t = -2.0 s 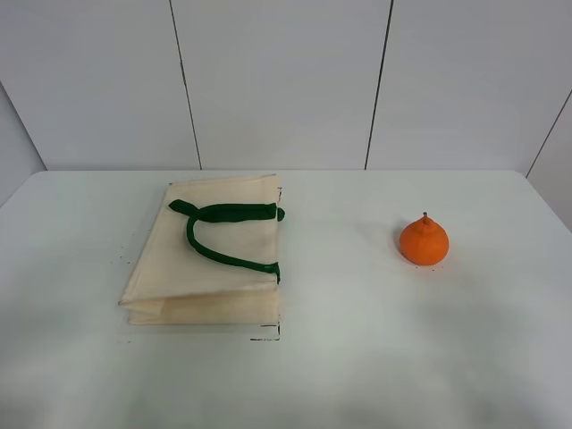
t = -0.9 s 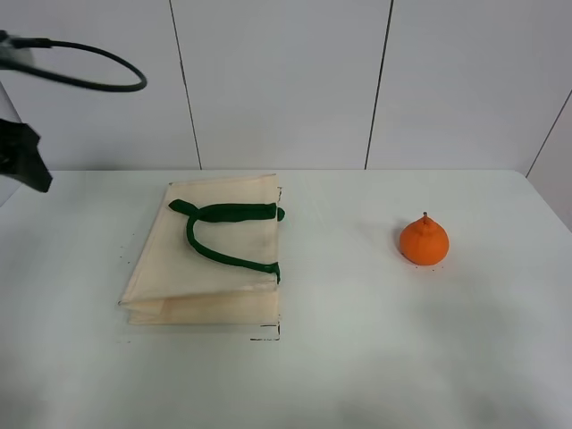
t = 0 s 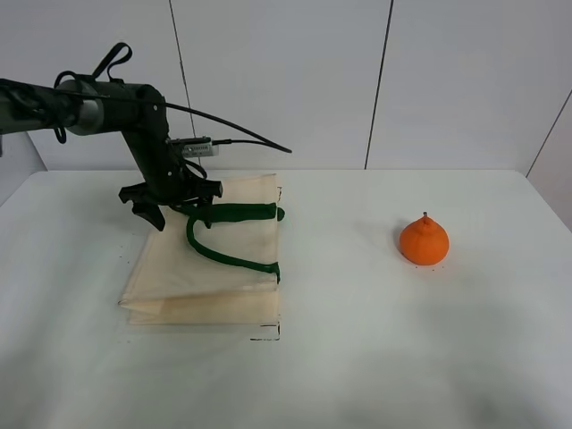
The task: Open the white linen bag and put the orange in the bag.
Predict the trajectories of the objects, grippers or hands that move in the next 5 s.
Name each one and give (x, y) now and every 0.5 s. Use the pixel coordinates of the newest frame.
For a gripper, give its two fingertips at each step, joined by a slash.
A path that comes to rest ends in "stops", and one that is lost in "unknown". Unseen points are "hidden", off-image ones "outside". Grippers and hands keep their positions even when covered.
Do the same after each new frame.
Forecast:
white linen bag with green handles: (211, 252) (211, 252) (211, 252) (209, 246) (208, 236) (207, 226) stops
orange: (424, 241) (424, 241) (424, 241) (424, 241) (424, 241) (424, 241) (424, 241) (427, 241) (429, 233) (354, 148) (260, 164)
left gripper: (162, 231)/(209, 228) (170, 248)/(213, 245) (191, 245)/(197, 244) (178, 140)/(184, 139) (171, 100)/(177, 99) (165, 69)/(171, 67) (164, 68)/(171, 66) (164, 67)/(170, 65) (164, 67)/(170, 65) (161, 62)/(167, 60) (160, 61)/(166, 59)
right gripper: outside outside outside outside outside (467, 204)/(539, 202) (407, 214)/(462, 212) (398, 246)/(450, 242) (418, 236)/(444, 228) (345, 152)/(373, 143) (252, 169)/(278, 162)

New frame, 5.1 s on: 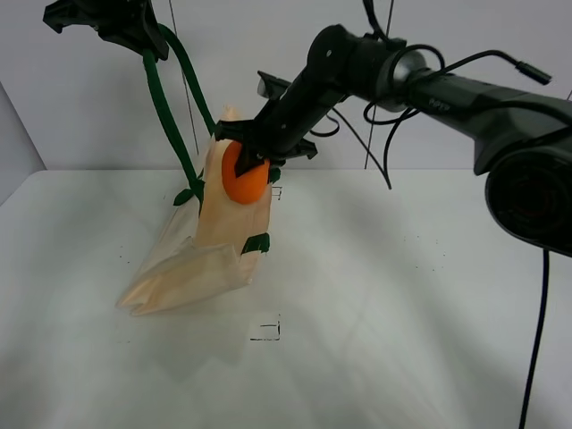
orange: (245, 172) (229, 187) (212, 228) (209, 235) stops
left gripper: (160, 61)/(166, 59) (160, 61)/(166, 59) (160, 61)/(166, 59) (160, 61)/(166, 59) (160, 61)/(166, 59) (160, 61)/(166, 59) (160, 61)/(166, 59) (160, 61)/(166, 59) (160, 61)/(166, 59) (161, 65)/(167, 63) (165, 87)/(172, 85)
right gripper: (237, 176)/(263, 170) (214, 192)/(242, 186) (251, 205)/(297, 192) (325, 199)/(376, 188) (410, 184)/(463, 182) (439, 194)/(502, 193) (527, 318)/(570, 316) (570, 379)/(570, 379) outside outside outside

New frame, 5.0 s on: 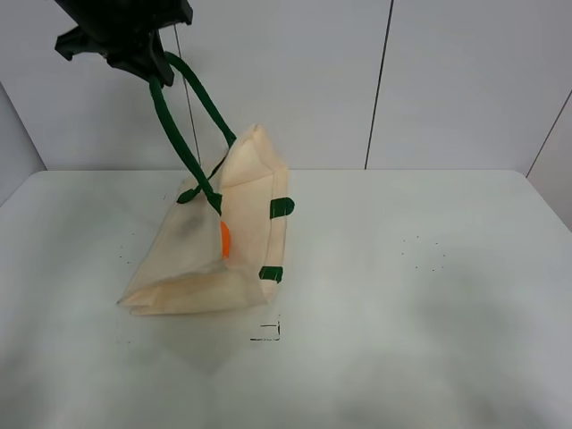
white linen bag with green handles: (215, 232) (216, 247) stops
left gripper: (165, 87)/(172, 85) (196, 172)/(204, 169) (191, 201)/(229, 193) (145, 183)/(190, 182) (83, 202)/(132, 197) (62, 224)/(114, 220) (23, 300)/(62, 294) (0, 400)/(1, 391) outside outside outside

